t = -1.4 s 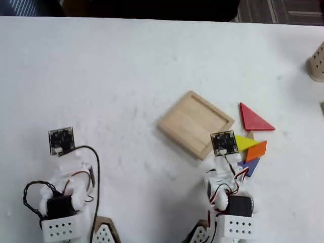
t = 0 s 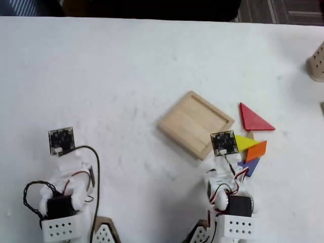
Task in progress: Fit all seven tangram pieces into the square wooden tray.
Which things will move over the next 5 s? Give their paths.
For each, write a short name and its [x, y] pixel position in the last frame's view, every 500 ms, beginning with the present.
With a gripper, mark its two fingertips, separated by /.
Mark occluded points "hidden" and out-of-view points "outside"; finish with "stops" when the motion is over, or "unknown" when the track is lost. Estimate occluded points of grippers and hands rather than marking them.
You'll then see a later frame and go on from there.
square wooden tray: [195, 125] [195, 125] [195, 125] [195, 125] [195, 125] [195, 125] [195, 124] [190, 124] [162, 124] [131, 121] [126, 120]
left gripper: [71, 155]/[77, 154] [71, 148]/[86, 146] [72, 142]/[95, 138] [70, 133]/[99, 128] [91, 109]/[113, 114] [158, 111]/[170, 118] [159, 116]/[167, 121] [153, 118]/[159, 122] [124, 116]/[130, 118] [93, 115]/[99, 115] [86, 118]/[104, 121]
right gripper: [227, 157]/[221, 158] [232, 158]/[226, 158] [237, 159]/[231, 158] [241, 159]/[235, 158] stops

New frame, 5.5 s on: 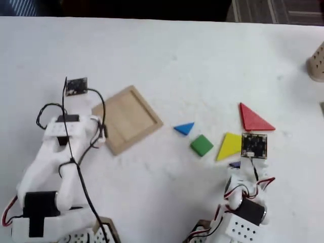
square wooden tray: [126, 120] [126, 120] [126, 120] [135, 126] [143, 131] [146, 134] stops
left gripper: [85, 127]/[105, 135] [86, 127]/[106, 135] [111, 127]/[132, 133] [131, 132]/[146, 137] [152, 137]/[160, 141] [133, 133]/[139, 136] [114, 133]/[120, 135] [111, 134]/[117, 136] stops
right gripper: [249, 161]/[243, 160] [257, 163]/[251, 161] [249, 158]/[242, 157] [248, 158]/[242, 157] [248, 158]/[242, 157] [248, 158]/[241, 157] [257, 160]/[251, 158] [261, 163]/[255, 160] [260, 162]/[254, 160] [258, 160]/[252, 158] [257, 157]/[251, 155]

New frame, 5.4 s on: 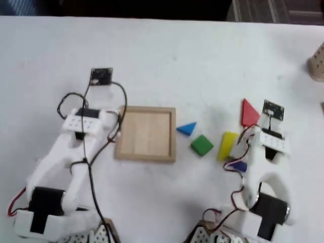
large yellow triangle: [233, 143] [227, 137] [223, 130] stops
medium purple triangle: [243, 165] [240, 164] [239, 163] [239, 163] [239, 163] hidden [239, 162] [239, 162] [238, 157] [235, 148] [206, 129]
left gripper: [111, 132]/[117, 134] [111, 132]/[117, 134] [111, 132]/[117, 134] [111, 132]/[117, 134] [111, 134]/[118, 136] [111, 135]/[118, 137] [111, 135]/[118, 137] [111, 135]/[118, 137] [111, 135]/[118, 137] [106, 134]/[113, 135] [81, 130]/[88, 130]
right gripper: [257, 154]/[251, 152] [246, 145]/[239, 145] [252, 146]/[245, 144] [251, 160]/[236, 156] [249, 165]/[229, 159] [247, 165]/[226, 159] [246, 164]/[227, 158] [244, 163]/[232, 158] [245, 158]/[234, 153] [242, 148]/[231, 145] [213, 128]/[201, 130]

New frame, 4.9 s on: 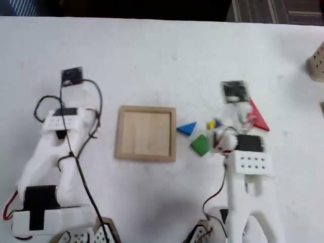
medium purple triangle: [223, 132] [168, 124] [158, 123] [161, 122] hidden hidden hidden [168, 116] stops
small tan triangle: hidden [235, 119] [235, 119] [235, 119] [235, 119] [235, 119] [235, 119] hidden hidden hidden [229, 114]
left gripper: [86, 130]/[92, 130] [71, 131]/[77, 130] stops
right gripper: [230, 131]/[219, 132] [175, 122]/[165, 128] [165, 120]/[156, 128] [167, 119]/[158, 126] [169, 118]/[159, 125] [169, 117]/[160, 124] [181, 112]/[171, 118] [219, 105]/[208, 107] [230, 115]/[221, 113] [241, 125]/[233, 120] [241, 127]/[233, 124]

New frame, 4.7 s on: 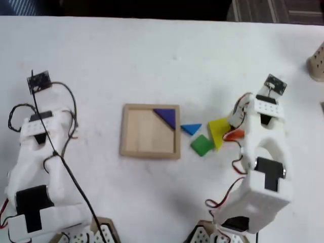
large yellow triangle: [222, 129] [216, 128] [216, 127] [213, 126] stops
orange parallelogram: [235, 133] [234, 134] [236, 142] hidden hidden hidden [233, 142] [233, 142] [238, 138] [201, 129] [164, 122]
left gripper: [68, 132]/[75, 131] [68, 132]/[75, 131] [68, 132]/[75, 131] [68, 132]/[75, 131] [68, 132]/[75, 132] [73, 133]/[79, 133] stops
right gripper: [246, 129]/[237, 123] [238, 127]/[231, 124] [235, 127]/[228, 127] [237, 130]/[228, 131] [240, 134]/[226, 135] [241, 139]/[222, 138] [241, 142]/[223, 139] [239, 142]/[227, 138] [244, 137]/[233, 133] [209, 127]/[197, 128] [172, 120]/[160, 125]

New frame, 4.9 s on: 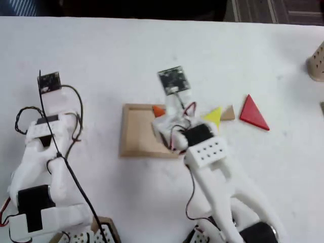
orange parallelogram: [164, 120] [164, 127] [165, 134] [165, 134] [167, 135] stops
left gripper: [73, 134]/[80, 134] [73, 134]/[80, 134] [73, 134]/[80, 134] [73, 134]/[80, 134] [73, 134]/[80, 134] [75, 134]/[82, 134] [79, 136]/[87, 135] [81, 137]/[94, 137] [82, 138]/[100, 138] [81, 138]/[99, 137] [80, 137]/[98, 136]
right gripper: [172, 119]/[160, 124] [171, 125]/[160, 130] [171, 132]/[160, 136] [167, 127]/[156, 132] [169, 130]/[158, 135] [186, 132]/[175, 136] [224, 134]/[213, 134] [236, 135]/[225, 135] [212, 134]/[201, 138] [207, 135]/[197, 141] [202, 135]/[193, 143]

